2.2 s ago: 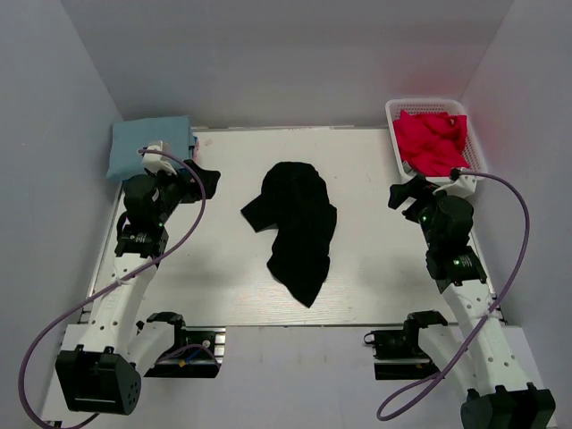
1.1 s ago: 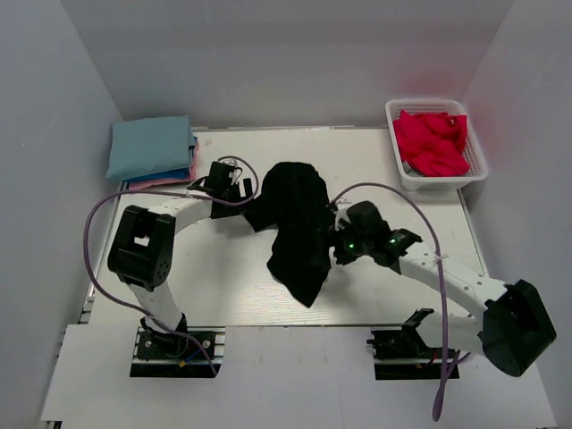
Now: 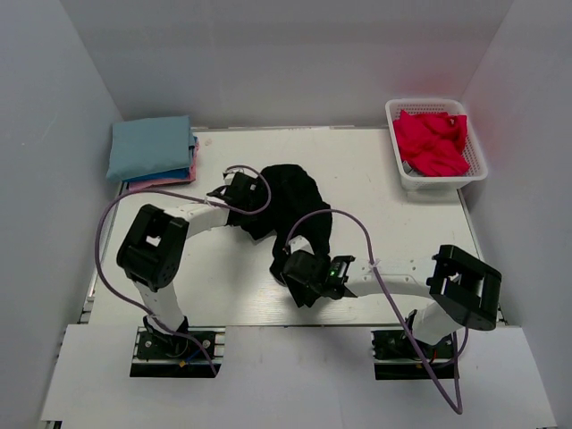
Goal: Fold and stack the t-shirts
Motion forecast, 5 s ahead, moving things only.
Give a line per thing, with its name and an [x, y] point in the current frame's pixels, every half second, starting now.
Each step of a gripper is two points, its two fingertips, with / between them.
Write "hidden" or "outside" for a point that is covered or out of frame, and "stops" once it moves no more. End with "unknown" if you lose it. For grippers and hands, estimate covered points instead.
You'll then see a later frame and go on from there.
black t-shirt: [293, 225] [285, 218] [282, 203] [282, 175] [277, 191] [289, 216] [304, 218] [308, 207] [308, 208] [299, 223] [295, 222]
robot's left gripper: [244, 219]/[244, 219] [232, 204]/[232, 204] [190, 140]/[190, 140] [76, 105]/[76, 105] outside [160, 93]/[160, 93] [186, 149]/[212, 141] [227, 143]/[253, 139] [233, 174]/[257, 170] [209, 258]/[235, 247] [245, 243]/[273, 240]
robot's right gripper: [296, 296]/[316, 284] [327, 260]/[327, 260] [379, 178]/[379, 178] [463, 123]/[463, 123] outside [414, 91]/[414, 91] [373, 148]/[399, 146] [350, 180]/[377, 182] [331, 239]/[356, 242] [333, 213]/[358, 217] [341, 181]/[366, 182]

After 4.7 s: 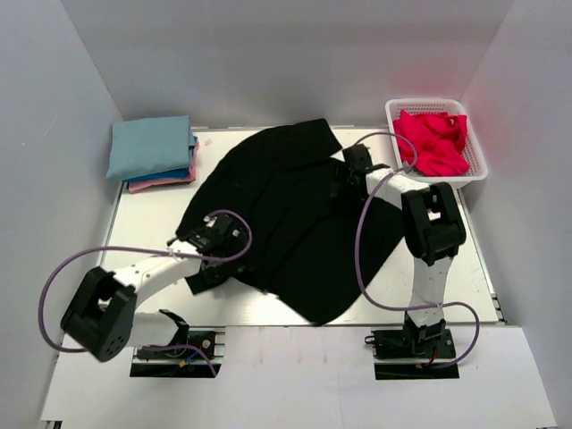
black t-shirt: [293, 221] [295, 223] [294, 223] [286, 221] [282, 224] [286, 223] [287, 221] [287, 215] stops
robot's left gripper: [225, 278]/[252, 269] [239, 209]/[268, 204] [228, 180]/[252, 176] [198, 207]/[219, 194] [194, 217]/[216, 204] [214, 166]/[239, 157] [228, 162]/[252, 158] [213, 152]/[234, 143] [214, 148]/[238, 140] [183, 279]/[206, 259] [188, 305]/[206, 281]
robot's right gripper: [336, 195]/[360, 198] [342, 190]/[368, 191] [347, 244]/[372, 250] [345, 214]/[370, 219] [354, 203]/[378, 207] [349, 189]/[374, 192] [341, 184]/[365, 187] [340, 176]/[363, 178] [348, 173]/[372, 175] [349, 199]/[373, 205] [346, 197]/[369, 202]

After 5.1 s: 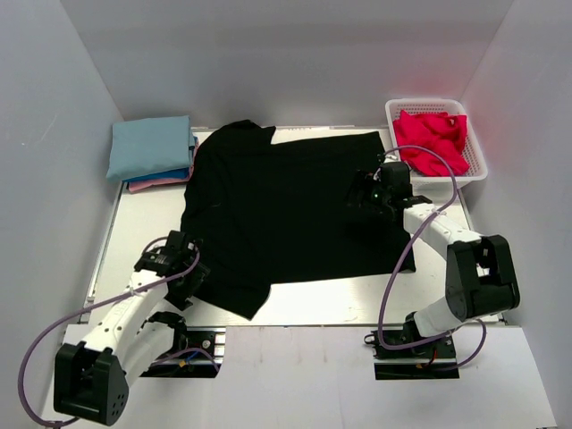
black t-shirt: [287, 214] [287, 214] [287, 214] [287, 214] [287, 214] [284, 219] [282, 221] [282, 220] [283, 217] [285, 207] [288, 193]
robot's left gripper: [191, 303]/[207, 281] [210, 296]/[232, 280] [216, 297]/[244, 289] [216, 306]/[243, 301] [234, 303]/[234, 303] [227, 319]/[227, 319] [228, 321]/[228, 321] [229, 305]/[229, 305] [233, 280]/[233, 280] [229, 232]/[229, 232] [218, 198]/[218, 198]
robot's right gripper: [345, 198]/[369, 203] [345, 204]/[368, 210] [349, 211]/[373, 218] [372, 209]/[396, 221] [383, 233]/[406, 247] [390, 249]/[413, 264] [389, 261]/[409, 275] [392, 262]/[395, 264] [394, 265]/[394, 266] [392, 242]/[392, 242] [389, 214]/[389, 214]

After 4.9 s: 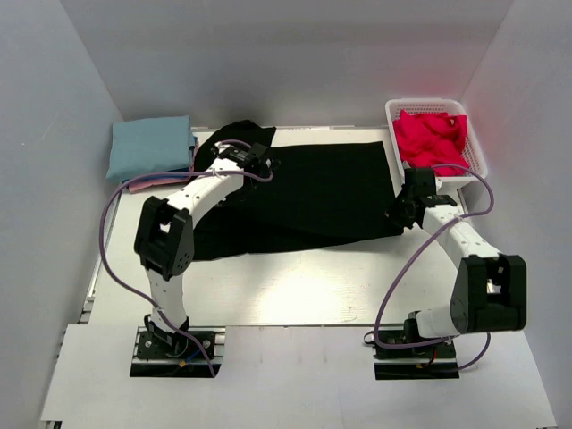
black t-shirt: [288, 193] [287, 190] [287, 189] [287, 189] [286, 187] [285, 188] [285, 189] [285, 192] [287, 216] [288, 224] [288, 224]
robot's left gripper: [216, 204]/[216, 204] [208, 169]/[233, 166] [192, 220]/[219, 211] [198, 236]/[223, 226] [195, 236]/[220, 225] [190, 242]/[215, 231] [191, 225]/[216, 211] [188, 242]/[210, 225] [183, 286]/[203, 264] [209, 246]/[234, 231] [223, 255]/[233, 252]
robot's right gripper: [389, 218]/[389, 218] [377, 185]/[398, 198] [362, 206]/[385, 216] [348, 203]/[370, 212] [354, 175]/[373, 189] [352, 158]/[371, 173] [356, 187]/[380, 197] [351, 206]/[372, 216] [367, 237]/[388, 251] [368, 234]/[391, 245] [365, 241]/[387, 253]

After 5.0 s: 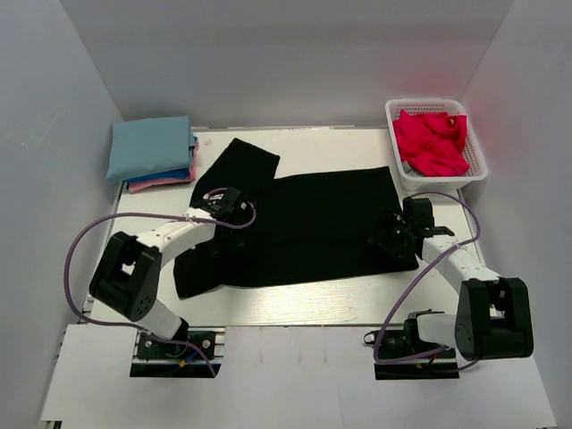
robot's left gripper: [222, 255]/[235, 251] [219, 244]/[219, 244] [221, 241]/[244, 236] [217, 252]/[232, 250] [218, 245]/[218, 245] [194, 214]/[217, 210] [188, 227]/[214, 219] [192, 275]/[218, 261] [194, 281]/[219, 264] [188, 269]/[214, 252] [225, 165]/[252, 158]
robot's right gripper: [365, 241]/[387, 252] [365, 242]/[387, 254] [365, 243]/[387, 254] [364, 240]/[387, 251] [364, 239]/[387, 251] [364, 240]/[387, 251] [368, 233]/[391, 243] [359, 240]/[381, 251] [379, 247]/[400, 263] [384, 230]/[408, 244] [377, 182]/[401, 194]

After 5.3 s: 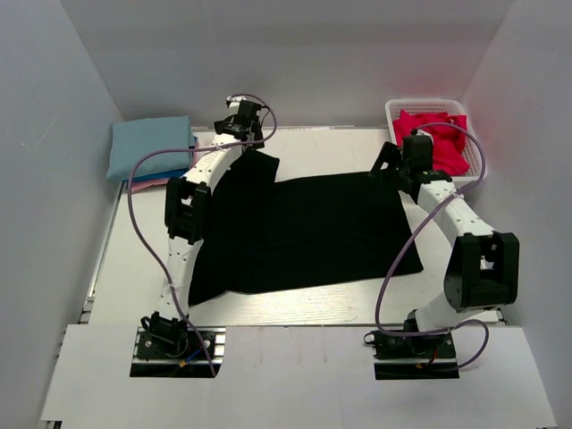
black t-shirt: [290, 229] [290, 229] [290, 229] [290, 229] [290, 229] [289, 229] [289, 229] [289, 231] [291, 238] [294, 246] [295, 250]
robot's left gripper: [226, 149]/[251, 145] [222, 146]/[245, 142] [234, 147]/[237, 146] [233, 148]/[233, 148] [230, 151]/[230, 151] [228, 154]/[228, 154] [226, 154]/[226, 154] [215, 156]/[215, 156] [213, 201]/[213, 201] [206, 234]/[206, 234] [203, 279]/[219, 266]
robot's right gripper: [372, 172]/[396, 182] [366, 175]/[390, 184] [366, 174]/[390, 184] [353, 161]/[376, 170] [352, 164]/[372, 174] [363, 172]/[372, 176] [366, 178]/[366, 178] [375, 176]/[375, 176] [379, 192]/[379, 192] [384, 198]/[384, 198] [378, 221]/[392, 227]

